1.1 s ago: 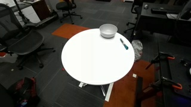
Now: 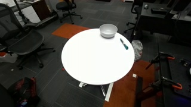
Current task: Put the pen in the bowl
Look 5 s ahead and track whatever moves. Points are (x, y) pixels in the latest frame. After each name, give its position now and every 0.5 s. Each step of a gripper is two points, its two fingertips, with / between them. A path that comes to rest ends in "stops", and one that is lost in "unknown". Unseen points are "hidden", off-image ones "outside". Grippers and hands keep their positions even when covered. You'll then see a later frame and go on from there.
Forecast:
teal marker pen: (124, 44) (124, 44) (124, 44) (124, 44) (124, 44) (124, 44) (124, 44) (124, 44) (124, 44) (123, 43) (120, 37)
gripper: (168, 7)/(167, 18) (152, 16)/(143, 22) (141, 24)/(131, 28) (136, 31)/(126, 33) (132, 35)/(122, 37) (129, 39)/(120, 41) (129, 41)/(119, 42) (128, 42)/(120, 43) (125, 43)/(122, 43) (123, 44)/(121, 45) (120, 35)/(118, 36)

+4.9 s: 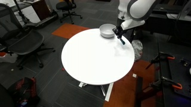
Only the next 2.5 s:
teal marker pen: (121, 39) (118, 26) (112, 21) (109, 24) (108, 32) (107, 32)
gripper: (120, 37)/(118, 38) (118, 23)/(116, 23) (112, 19)/(110, 19) (108, 22)/(107, 23) (109, 22)/(105, 23) (111, 21)/(102, 22)

